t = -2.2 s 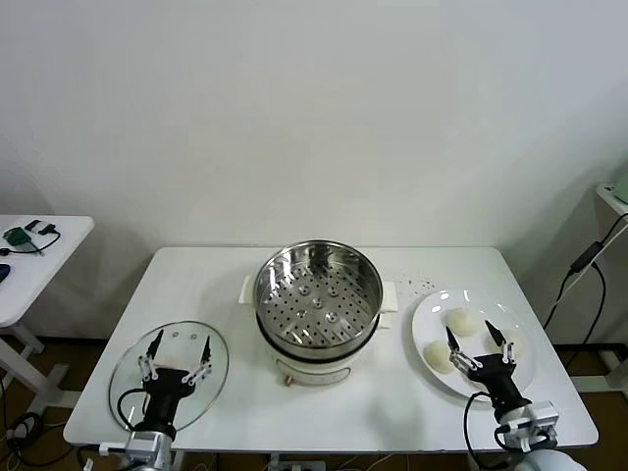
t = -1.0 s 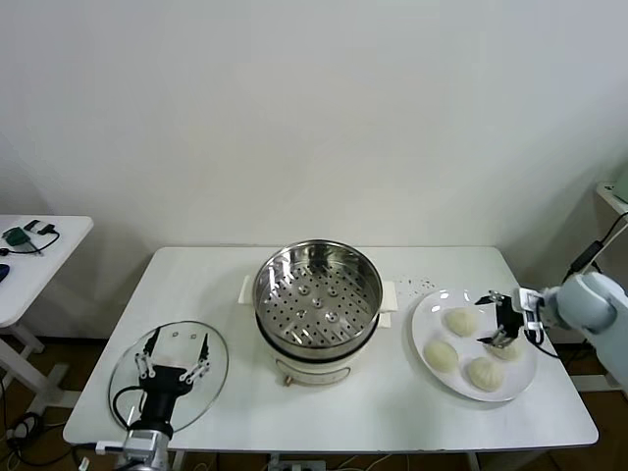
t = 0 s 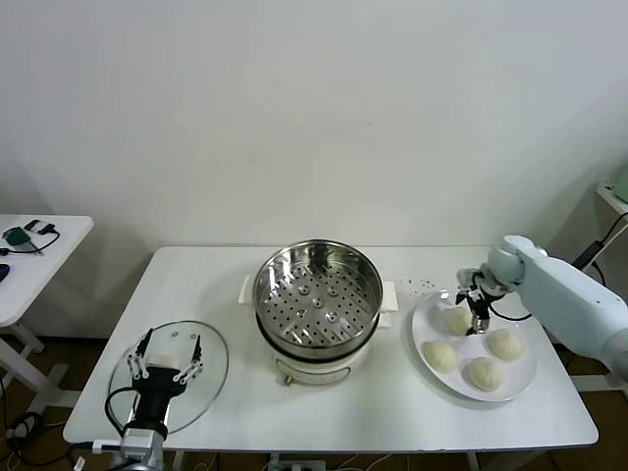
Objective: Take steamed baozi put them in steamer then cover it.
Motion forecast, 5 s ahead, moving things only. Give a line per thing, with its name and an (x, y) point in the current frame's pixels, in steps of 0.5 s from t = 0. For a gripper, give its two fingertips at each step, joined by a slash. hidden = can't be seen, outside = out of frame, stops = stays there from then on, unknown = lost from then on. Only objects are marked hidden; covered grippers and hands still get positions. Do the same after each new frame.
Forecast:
white baozi: (459, 321) (457, 316) (441, 271) (386, 231) (341, 246) (317, 272) (318, 278) stops
robot's left gripper: (152, 328)/(198, 334) (152, 333)/(198, 340) (152, 337)/(199, 343) (155, 340)/(202, 346) (158, 342)/(204, 348) (158, 344)/(204, 349) (156, 343)/(202, 348) (147, 338)/(194, 343) (145, 335)/(192, 341) (142, 337)/(190, 344) (143, 343)/(190, 349)
robot's right gripper: (459, 308)/(469, 337) (457, 302)/(467, 327) (422, 238)/(441, 261) (348, 222)/(378, 233) (308, 260)/(340, 260) (304, 278)/(334, 274) (303, 281)/(338, 277) (333, 251)/(371, 257) (408, 257)/(428, 291) (453, 317)/(465, 353) (451, 340)/(462, 376)

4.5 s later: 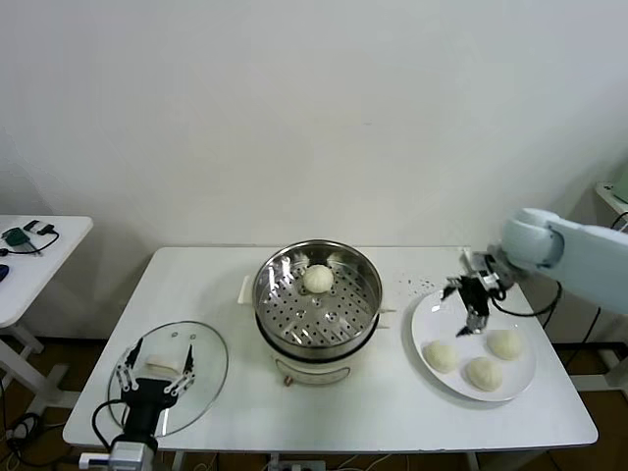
white baozi: (441, 356) (441, 356) (441, 356) (440, 355) (433, 316) (426, 267) (351, 252) (297, 273) (288, 290) (286, 301) (284, 310)
robot's left gripper: (143, 338)/(191, 344) (143, 343)/(190, 349) (143, 346)/(190, 353) (143, 346)/(190, 353) (143, 348)/(190, 354) (146, 350)/(194, 357) (148, 345)/(196, 353) stops
robot's right gripper: (454, 319)/(466, 356) (450, 341)/(461, 376) (442, 340)/(451, 375) (441, 342)/(449, 371) (444, 317)/(453, 345) (408, 238)/(416, 266) (328, 234)/(337, 262) (291, 273)/(301, 300) (284, 296)/(295, 324) (285, 290)/(297, 323) (339, 251)/(349, 287)

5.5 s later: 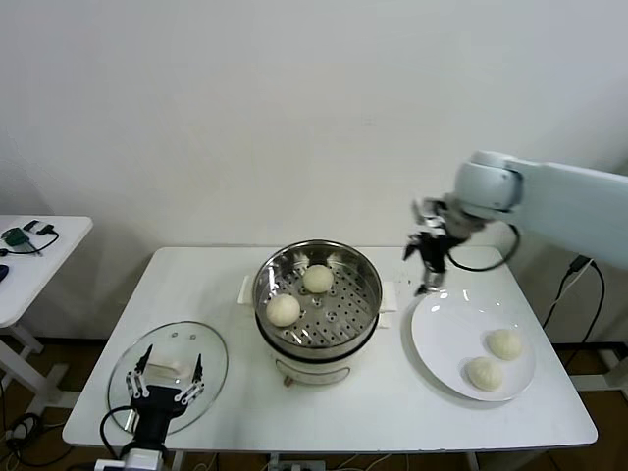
white baozi: (485, 373) (485, 373) (485, 373) (484, 373) (477, 352) (441, 297) (384, 268) (331, 298) (325, 332) stops
robot's left gripper: (152, 344)/(200, 352) (149, 348)/(197, 356) (151, 349)/(198, 356) (151, 353)/(198, 360) (147, 355)/(194, 362) (141, 362)/(190, 369) (137, 365)/(186, 372) (135, 365)/(184, 371) (135, 366)/(184, 372) (136, 366)/(185, 372) (142, 359)/(190, 366)
robot's right gripper: (430, 277)/(439, 313) (470, 331)/(482, 367) (481, 354)/(495, 390) (484, 361)/(495, 391) (474, 340)/(487, 368) (426, 262)/(452, 282) (348, 260)/(381, 266) (309, 311)/(342, 308) (310, 336)/(344, 330) (311, 316)/(350, 313) (369, 250)/(402, 272)

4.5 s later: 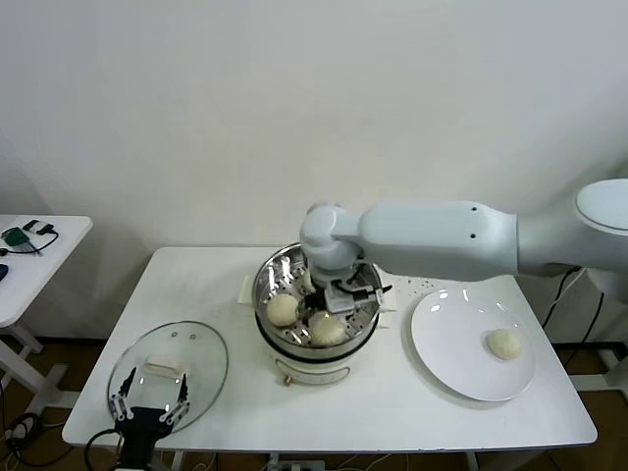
white baozi: (505, 343) (505, 343) (505, 343) (505, 343) (505, 343) (505, 342) (475, 305) (425, 245) (369, 243) (352, 274) (351, 296)
robot's left gripper: (136, 366)/(185, 372) (142, 359)/(190, 366) (146, 354)/(193, 361) (146, 354)/(194, 361) (147, 354)/(194, 361) (148, 357)/(195, 364) (150, 356)/(197, 363) (157, 355)/(203, 364) (163, 352)/(210, 363) (168, 347)/(214, 357) (167, 343)/(213, 353)
robot's right gripper: (311, 316)/(350, 313) (369, 250)/(402, 272) (464, 274)/(483, 307) (499, 317)/(513, 351) (505, 329)/(517, 362) (502, 332)/(513, 361) (487, 304)/(495, 331) (419, 227)/(425, 254) (361, 233)/(366, 261) (351, 267)/(356, 295) (352, 281)/(359, 312)

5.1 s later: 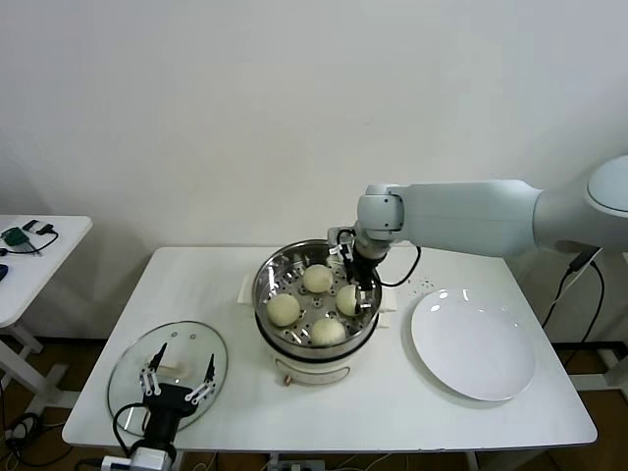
glass lid with white handle: (168, 379) (168, 379) (168, 379) (168, 379) (168, 379) (168, 379) (168, 379) (168, 379) (170, 376) (160, 371) (174, 338)
robot's left gripper: (167, 342)/(213, 353) (167, 342)/(213, 353) (165, 342)/(210, 352) (164, 342)/(210, 353) (158, 337)/(202, 352) (159, 340)/(182, 365) (163, 343)/(169, 370) (164, 336)/(167, 361) (173, 327)/(176, 346) (168, 334)/(170, 338) (155, 319)/(156, 322)
robot's right gripper: (352, 280)/(359, 313) (354, 261)/(361, 294) (379, 232)/(380, 267) (406, 222)/(389, 253) (431, 234)/(402, 253) (477, 256)/(442, 264) (492, 266)/(456, 272) (500, 273)/(464, 278) (502, 276)/(465, 282) (499, 275)/(462, 281) (497, 271)/(461, 278)

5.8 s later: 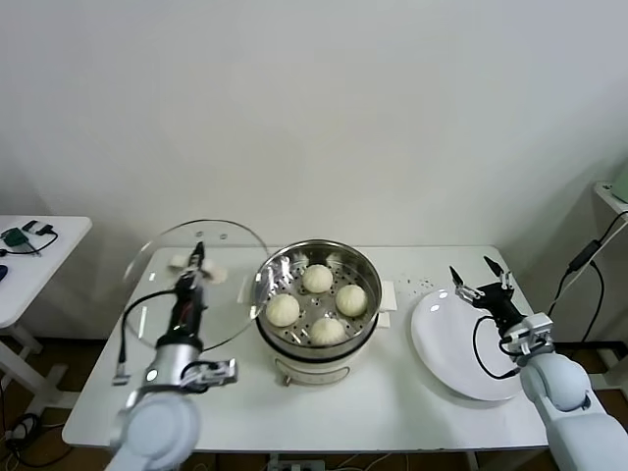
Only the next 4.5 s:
glass lid with white handle: (197, 286) (255, 286) (313, 286) (321, 289) (317, 292) stops
robot's left gripper: (193, 246)/(194, 249) (271, 234)/(272, 237) (320, 244)/(321, 247) (328, 249)/(328, 252) (323, 249)/(323, 253) (324, 252)/(324, 255) (323, 254)/(323, 257) (317, 252)/(318, 265) (303, 249)/(309, 279) (251, 250)/(270, 280)
robot's right gripper: (486, 263)/(451, 273) (492, 268)/(457, 278) (504, 274)/(469, 283) (507, 274)/(471, 283) (508, 275)/(472, 284) (507, 275)/(471, 284) (506, 276)/(470, 285) (506, 276)/(471, 285) (506, 278)/(471, 287) (504, 282)/(468, 291)

